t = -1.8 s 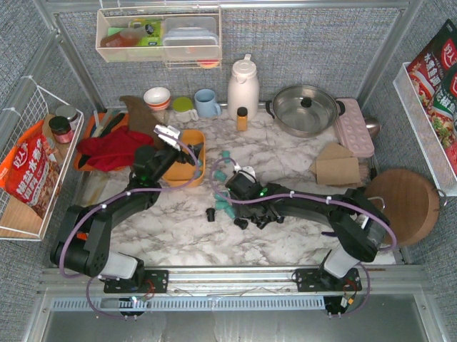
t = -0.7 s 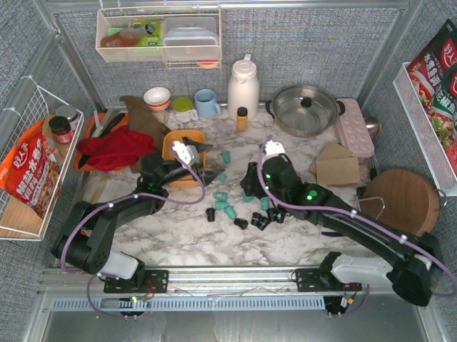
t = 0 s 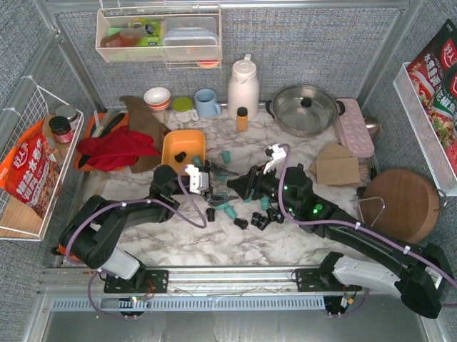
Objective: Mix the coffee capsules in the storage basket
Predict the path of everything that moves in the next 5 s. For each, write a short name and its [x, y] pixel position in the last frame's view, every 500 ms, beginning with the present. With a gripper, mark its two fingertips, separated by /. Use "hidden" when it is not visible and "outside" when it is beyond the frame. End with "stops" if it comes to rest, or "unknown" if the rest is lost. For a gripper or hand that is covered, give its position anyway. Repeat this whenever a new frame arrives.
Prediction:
black coffee capsule: [231, 184] [229, 183] [208, 163] [181, 164] [173, 171] [173, 170] [173, 170] hidden hidden hidden [173, 170]
black coffee capsule: [241, 223] [241, 223] [241, 223] [241, 223] hidden hidden hidden hidden [235, 188] [232, 188] [230, 188]
robot's left gripper: [239, 175]/[239, 198] [239, 182]/[239, 188] [210, 149]/[215, 155] [187, 142]/[206, 154] [183, 132]/[203, 144] [185, 132]/[205, 145] [186, 133]/[205, 145] [209, 147]/[219, 168] [238, 172]/[237, 199] [241, 178]/[240, 201] [241, 181]/[240, 197]
robot's right gripper: [231, 183]/[239, 179] [229, 183]/[237, 180] [234, 189]/[249, 184] [228, 219]/[245, 208] [229, 225]/[246, 220] [232, 222]/[248, 220] [233, 221]/[246, 219] [242, 193]/[255, 191] [235, 188]/[246, 182] [227, 188]/[237, 182] [226, 189]/[236, 184]

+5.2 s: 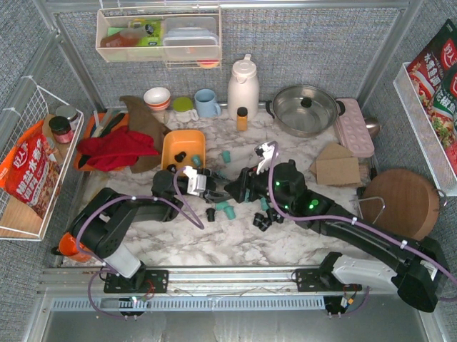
black coffee capsule: [228, 187] [231, 180] [203, 151] [180, 167] [179, 165] hidden [179, 165] stops
teal coffee capsule: [229, 212] [229, 212] [229, 212] hidden hidden [242, 186] [240, 184] [237, 183] [234, 182] [224, 175] [200, 161]
robot's left gripper: [241, 185]/[241, 196] [238, 179]/[238, 189] [201, 144]/[208, 151] [184, 140]/[202, 152] [185, 134]/[204, 148] [210, 148]/[221, 172] [236, 168]/[241, 195] [238, 174]/[242, 193] [238, 176]/[241, 191] [227, 163]/[233, 177] [184, 141]/[199, 150]
robot's right gripper: [225, 188]/[238, 182] [232, 184]/[248, 178] [232, 195]/[247, 188] [224, 217]/[234, 210] [230, 214]/[234, 211] [242, 192]/[247, 190] [237, 190]/[241, 189] [230, 189]/[235, 188] [230, 188]/[236, 186] [238, 187]/[250, 184] [224, 200]/[239, 195]

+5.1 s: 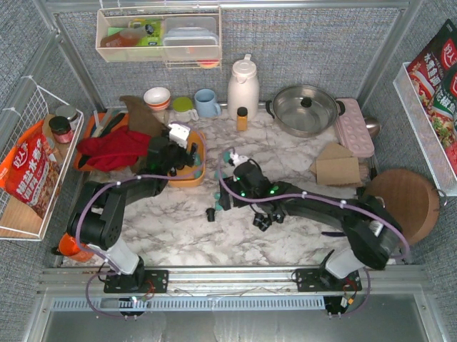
teal coffee capsule: [221, 205] hidden hidden hidden [237, 185] [231, 182] [227, 177] [201, 165] [181, 173] stops
robot's left gripper: [178, 140]/[198, 149] [176, 136]/[197, 145] [189, 141]/[207, 156] [228, 162]/[234, 188] [238, 171]/[242, 200] [240, 178]/[242, 193] [237, 172]/[240, 184] [189, 138]/[197, 145] [171, 134]/[191, 143] [161, 127]/[183, 134] [161, 127]/[183, 134]
robot's right gripper: [220, 202]/[237, 196] [213, 204]/[227, 199] [222, 199]/[233, 196] [245, 180]/[256, 178] [234, 184]/[243, 181] [230, 183]/[237, 181] [231, 181]/[245, 177] [223, 199]/[240, 193] [212, 230]/[217, 206] [212, 225]/[207, 203] [214, 224]/[212, 213]

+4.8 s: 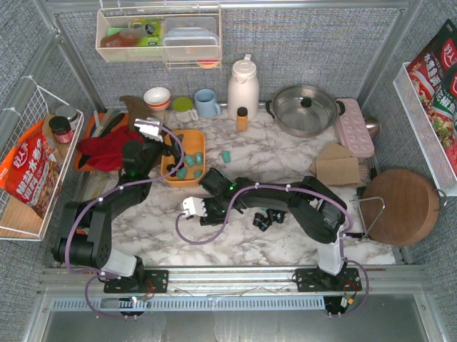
black coffee capsule: hidden hidden [232, 181] [228, 181] [227, 181] [220, 173] [203, 152] [190, 163] [192, 168] stops
robot's left gripper: [160, 127]/[183, 134] [173, 130]/[193, 142] [212, 149]/[222, 174] [230, 168]/[233, 186] [234, 176]/[236, 186] [235, 177]/[236, 187] [208, 151]/[213, 159] [173, 138]/[193, 147] [168, 131]/[189, 138] [167, 131]/[189, 138] [173, 132]/[194, 140]
robot's right gripper: [212, 224]/[209, 213] [221, 215]/[222, 203] [231, 181]/[240, 177] [225, 182]/[233, 180] [224, 182]/[231, 180] [224, 181]/[235, 178] [230, 180]/[243, 176] [214, 194]/[232, 190] [212, 192]/[230, 189] [215, 195]/[229, 193] [217, 193]/[229, 191]

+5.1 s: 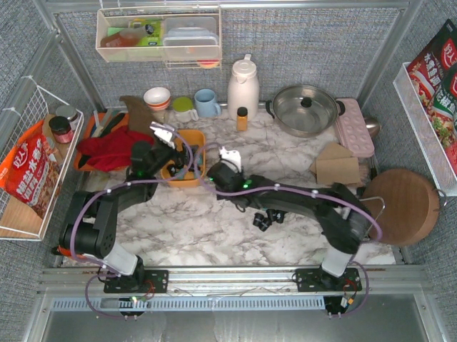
teal coffee capsule: hidden hidden hidden [222, 174] [214, 164] [198, 153] [187, 161] stops
teal coffee capsule: hidden [221, 175] [221, 175] [221, 175] [221, 175] [221, 175] hidden hidden hidden [227, 164] [234, 163]
robot's left gripper: [180, 134]/[199, 145] [219, 153]/[226, 178] [229, 163]/[232, 182] [231, 171]/[232, 180] [230, 170]/[231, 179] [196, 140]/[202, 146] [177, 136]/[198, 140] [174, 136]/[193, 134] [180, 136]/[195, 135] [208, 151]/[222, 165] [227, 159]/[237, 182]
robot's right gripper: [222, 189]/[234, 187] [234, 174]/[246, 171] [223, 175]/[233, 171] [220, 174]/[229, 170] [228, 172]/[244, 166] [248, 174]/[272, 170] [231, 177]/[249, 171] [213, 176]/[225, 166] [218, 178]/[223, 174] [229, 166]/[234, 164] [230, 169]/[235, 168]

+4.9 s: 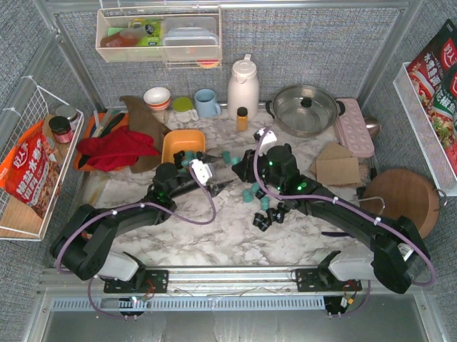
teal coffee capsule: [236, 162] [227, 167] [223, 163] hidden hidden hidden hidden hidden [176, 145] stops
teal coffee capsule: [226, 156] [226, 156] [226, 156] [226, 156] hidden hidden hidden hidden [230, 170] [226, 169] [223, 165]
robot's left gripper: [224, 158]/[234, 181] [228, 162]/[234, 175] [222, 157]/[229, 168] [187, 137]/[196, 142] [172, 139]/[191, 142] [172, 132]/[192, 135] [179, 133]/[198, 138] [207, 150]/[221, 170] [229, 160]/[237, 186] [231, 168]/[235, 179] [220, 152]/[227, 163]
robot's right gripper: [233, 167]/[238, 165] [225, 172]/[230, 171] [229, 166]/[240, 163] [227, 150]/[237, 147] [222, 156]/[231, 154] [223, 157]/[229, 155] [223, 155]/[227, 154] [232, 160]/[237, 159] [230, 171]/[234, 170] [225, 173]/[230, 172] [234, 170]/[246, 167]

